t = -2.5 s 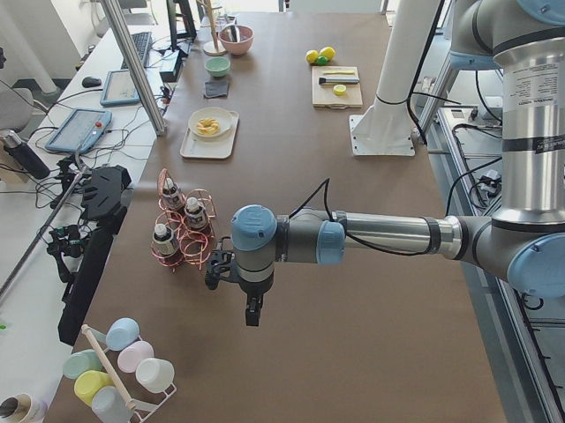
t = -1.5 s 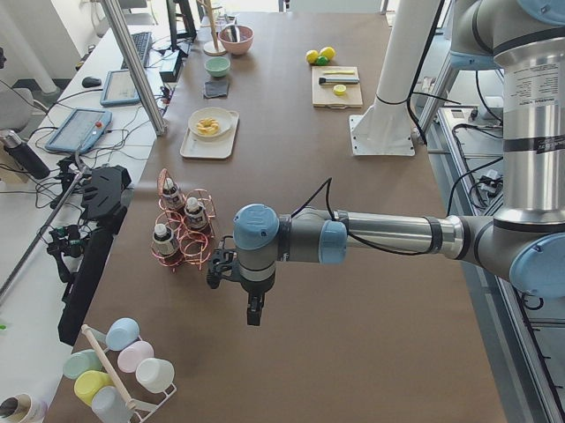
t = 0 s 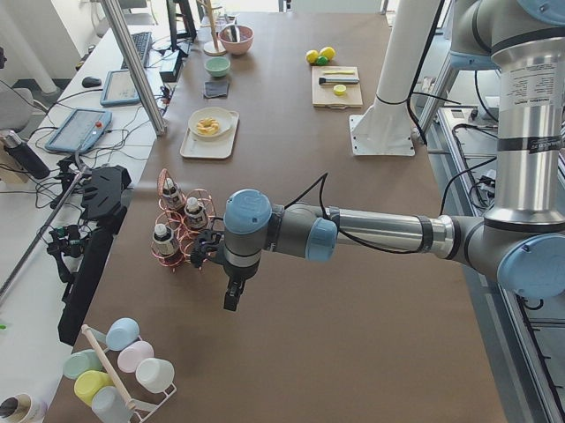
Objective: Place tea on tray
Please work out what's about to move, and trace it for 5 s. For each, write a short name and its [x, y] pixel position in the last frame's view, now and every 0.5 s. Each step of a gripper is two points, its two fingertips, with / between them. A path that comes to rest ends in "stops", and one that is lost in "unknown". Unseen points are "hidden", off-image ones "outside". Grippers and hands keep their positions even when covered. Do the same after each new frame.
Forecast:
robot's left gripper: [229, 299]/[240, 268] [217, 266]/[229, 237] [221, 237]/[233, 211] [214, 220]/[225, 197] [208, 211]/[218, 190] [200, 203]/[209, 183] [197, 208]/[206, 188] [194, 212]/[203, 193] [190, 213]/[200, 195] stops

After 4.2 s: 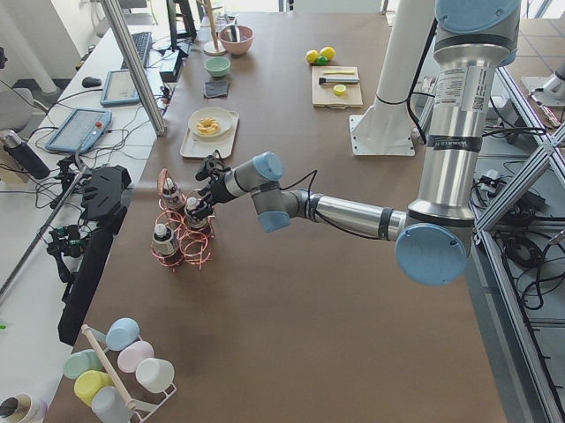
tea bottle with white cap: [198, 219] [198, 219] [198, 219] [197, 219] [196, 217] [195, 216] [195, 210] [197, 198] [200, 184] [231, 138] [251, 119]
robot's left gripper: [190, 214]/[199, 196] [189, 213]/[198, 195] [189, 211]/[198, 192] [188, 214]/[197, 194] [188, 207]/[192, 199] [187, 206]/[190, 199] [182, 201]/[186, 193] [179, 184]/[183, 175] [184, 168]/[188, 159] [217, 121]/[223, 114] [262, 99]/[268, 94]

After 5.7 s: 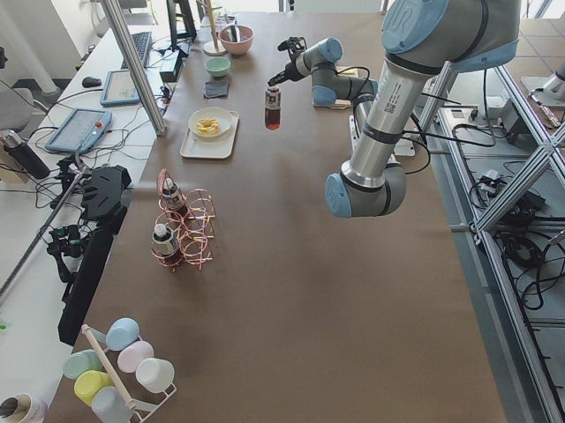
tea bottle with white cap: [273, 108] [271, 112] [269, 117] stops
robot's left gripper: [269, 86]/[274, 83] [262, 94]/[268, 91] [261, 98]/[267, 95] [261, 100]/[267, 96] [262, 101]/[268, 98] [259, 103]/[274, 95] [247, 109]/[264, 100] [221, 157]/[237, 139] [210, 238]/[225, 211] [207, 297]/[225, 268] [212, 299]/[232, 272]

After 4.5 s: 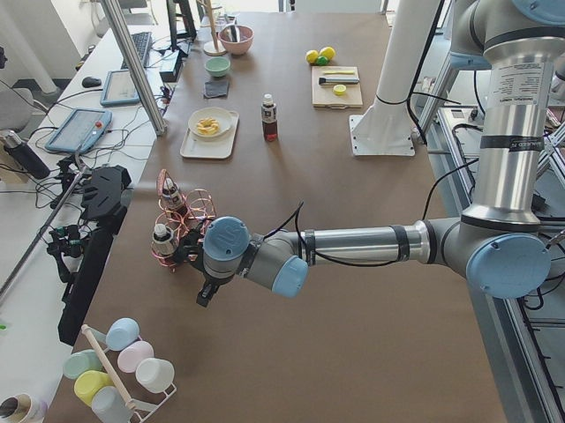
robot's left gripper: [207, 297]/[225, 269] [213, 299]/[233, 273] [220, 301]/[241, 276] [219, 298]/[241, 273] [220, 297]/[242, 273] [220, 297]/[242, 273] [220, 298]/[243, 274] [221, 301]/[243, 276] [223, 306]/[244, 281] stops
robot's right gripper: [291, 12]/[289, 5] [290, 12]/[288, 5] [284, 9]/[281, 3] [273, 8]/[269, 1] [267, 16]/[262, 9] [259, 43]/[254, 36] [268, 64]/[259, 59] [282, 85]/[271, 77] [289, 99]/[278, 90] [278, 100]/[269, 89] [272, 101]/[264, 89]

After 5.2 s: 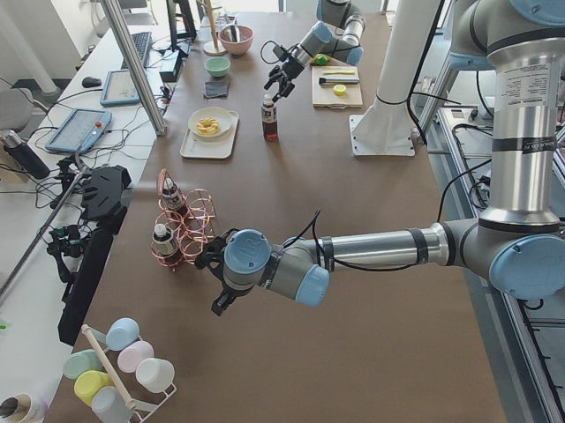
tea bottle with white cap: [269, 120] [269, 120] [269, 120] [269, 120] [269, 120] [269, 118] [258, 115] [242, 110] [229, 113] [217, 120] [205, 127]
robot's right gripper: [271, 102]/[263, 91] [270, 104]/[263, 94] [270, 104]/[264, 95] [271, 105]/[264, 95] [270, 105]/[264, 96] [267, 102]/[264, 98] [263, 95]/[260, 92] [242, 86]/[241, 82] [209, 101]/[208, 96] [193, 111]/[193, 106] [191, 113]/[191, 108]

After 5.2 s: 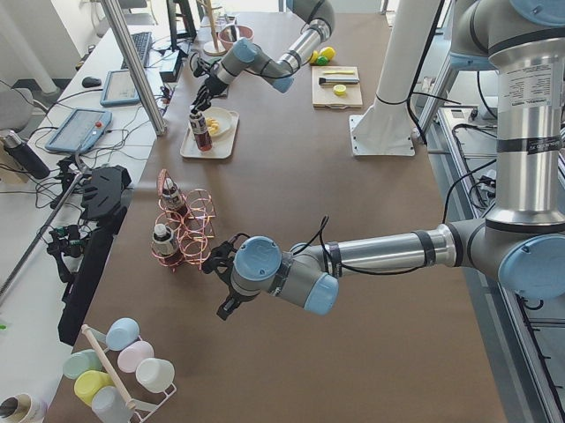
robot's left gripper: [228, 310]/[250, 285] [228, 310]/[249, 285] [228, 310]/[249, 285] [227, 309]/[249, 284] [228, 308]/[250, 284] [230, 310]/[252, 285] [232, 319]/[250, 291] [259, 338]/[274, 308] [258, 320]/[269, 289] [261, 299]/[269, 269] [262, 299]/[270, 268]
robot's right gripper: [191, 114]/[191, 108] [193, 116]/[193, 111] [194, 116]/[193, 111] [194, 116]/[194, 103] [198, 102]/[197, 91] [228, 70]/[228, 60] [244, 40]/[247, 30] [267, 23]/[268, 11] [277, 15]/[279, 3] [287, 10]/[289, 0] [290, 15]/[292, 6]

